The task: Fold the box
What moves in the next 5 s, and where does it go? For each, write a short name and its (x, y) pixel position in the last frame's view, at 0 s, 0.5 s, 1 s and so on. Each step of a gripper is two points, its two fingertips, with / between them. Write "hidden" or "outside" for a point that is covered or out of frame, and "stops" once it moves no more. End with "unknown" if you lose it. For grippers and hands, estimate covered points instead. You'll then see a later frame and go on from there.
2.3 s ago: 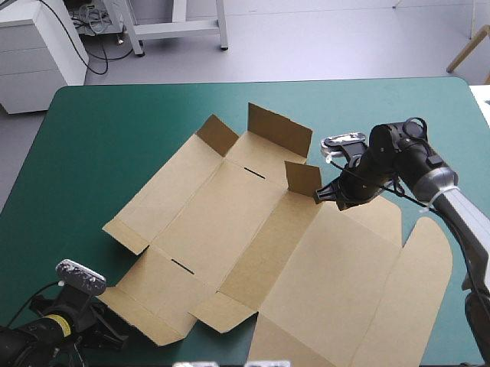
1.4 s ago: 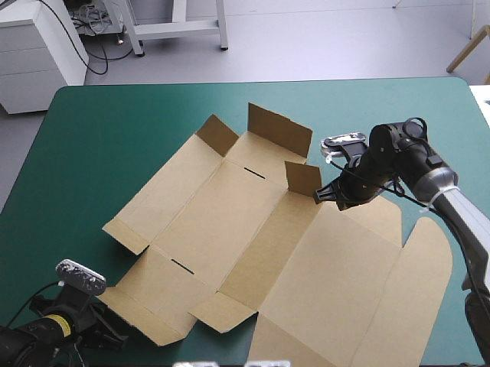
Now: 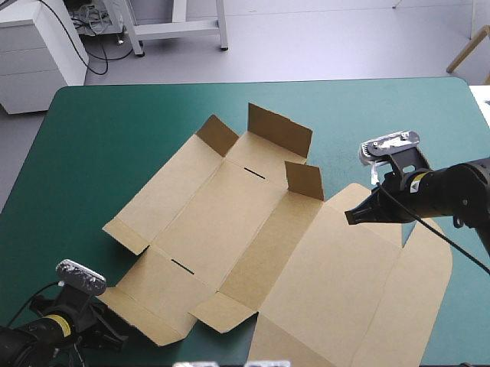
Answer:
brown cardboard box: (282, 246) (282, 246) (282, 246) (282, 246) (282, 246) (282, 246) (282, 246) (282, 246) (282, 246) (281, 240) (249, 242)
left gripper: (107, 303)/(116, 313) (107, 303)/(116, 313) (107, 303)/(116, 313) (107, 303)/(116, 313) (107, 303)/(116, 313) (107, 303)/(116, 313) (107, 303)/(116, 313) (107, 303)/(116, 313) (94, 289)/(109, 328) (85, 277)/(101, 323) (84, 277)/(100, 322)
right gripper: (348, 220)/(348, 213) (347, 218)/(353, 204) (345, 214)/(353, 197) (322, 179)/(330, 163) (308, 170)/(316, 155) (302, 180)/(310, 167) (297, 190)/(305, 179) (296, 191)/(300, 185) (296, 191)/(299, 186) (297, 188)/(300, 182) (258, 187)/(260, 181)

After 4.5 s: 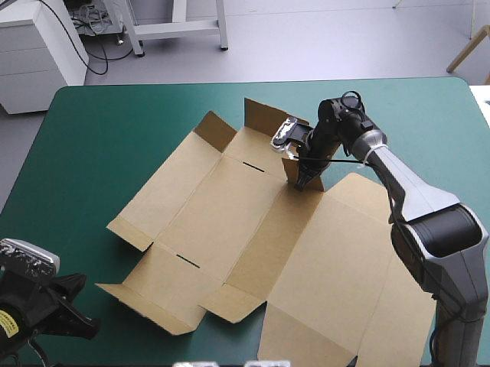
brown cardboard box: (281, 240) (247, 242) (214, 244) (208, 245) stops
left gripper: (84, 277)/(100, 323) (84, 277)/(100, 322) (84, 277)/(100, 322) (85, 277)/(101, 322) (85, 277)/(101, 321) (84, 276)/(101, 321) (84, 276)/(100, 320) (84, 276)/(100, 320) (82, 275)/(99, 318) (90, 259)/(105, 294) (113, 228)/(122, 249)
right gripper: (297, 187)/(300, 182) (256, 187)/(258, 181) (215, 186)/(216, 181) (208, 186)/(208, 180) (263, 183)/(263, 177) (331, 179)/(331, 172) (399, 175)/(398, 168) (405, 254)/(404, 245) (396, 286)/(396, 277) stops

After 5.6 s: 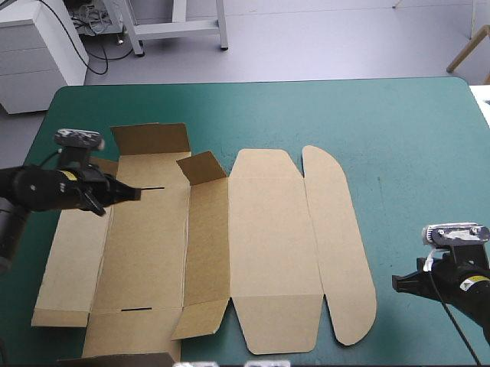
left gripper: (140, 192)/(140, 197) (60, 195)/(60, 200) (14, 203)/(14, 209) (18, 218)/(15, 226) (22, 233)/(16, 243) (37, 244)/(29, 255) (58, 253)/(47, 263) (78, 263)/(66, 271) (93, 262)/(76, 271) (99, 265)/(84, 271) (92, 270)/(87, 271)

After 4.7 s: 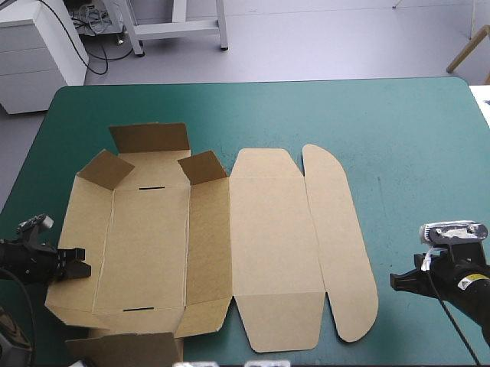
brown cardboard box: (213, 244) (213, 243) (233, 236) (257, 228) (276, 229) (270, 246) (266, 250) stops
left gripper: (91, 270)/(87, 271) (92, 269)/(88, 271) (115, 231)/(111, 231) (141, 185)/(138, 183) (181, 155)/(179, 152) (216, 153)/(215, 149) (227, 157)/(227, 152) (231, 159)/(231, 155) stops
right gripper: (392, 286)/(391, 277) (392, 286)/(391, 277) (392, 286)/(391, 277) (392, 286)/(391, 277) (392, 286)/(391, 277) (392, 286)/(391, 277) (392, 288)/(391, 278) (391, 290)/(391, 281) (391, 277)/(392, 262) (391, 260)/(394, 235) (387, 189)/(392, 173)

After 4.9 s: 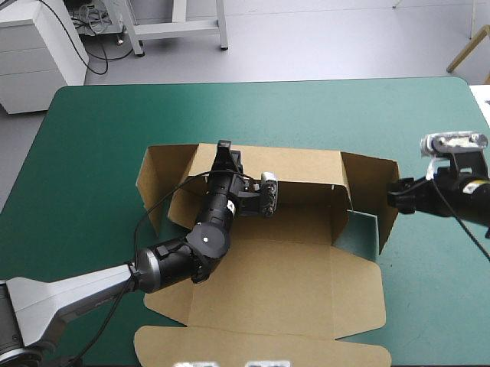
left gripper: (232, 160)/(232, 155) (232, 160)/(232, 155) (232, 160)/(232, 155) (232, 160)/(232, 155) (232, 160)/(232, 155) (232, 160)/(232, 155) (232, 160)/(232, 155) (232, 160)/(232, 155) (231, 159)/(231, 155) (232, 163)/(232, 152) (237, 174)/(238, 146)
right gripper: (389, 200)/(394, 184) (373, 133)/(385, 117) (359, 153)/(370, 137) (368, 168)/(376, 154) (360, 209)/(371, 193) (341, 220)/(359, 207) (324, 220)/(345, 207) (322, 220)/(342, 208) (321, 214)/(340, 202) (320, 209)/(336, 198) (319, 206)/(330, 198)

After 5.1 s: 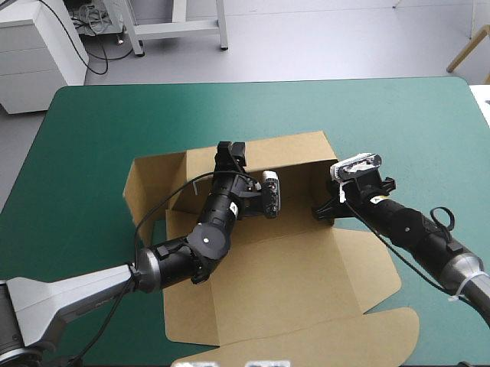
brown cardboard box: (271, 249) (279, 250) (285, 246) (286, 240) (281, 229) (282, 229) (279, 225) (280, 226) (284, 230) (289, 235) (292, 236)
left gripper: (238, 176)/(239, 144) (243, 187)/(246, 142) (249, 169)/(250, 127) (210, 115)/(201, 103) (123, 103)/(119, 99) (107, 167)/(107, 161) (90, 175)/(90, 170) (84, 178)/(84, 172) (85, 178)/(85, 172) (85, 179)/(85, 173) (86, 183)/(86, 177)
right gripper: (318, 205)/(328, 198) (320, 199)/(328, 192) (321, 177)/(328, 172) (320, 155)/(327, 151) (322, 140)/(328, 139) (324, 145)/(332, 144) (334, 134)/(345, 134) (335, 116)/(350, 120) (331, 131)/(345, 134) (327, 147)/(339, 148) (326, 152)/(338, 153)

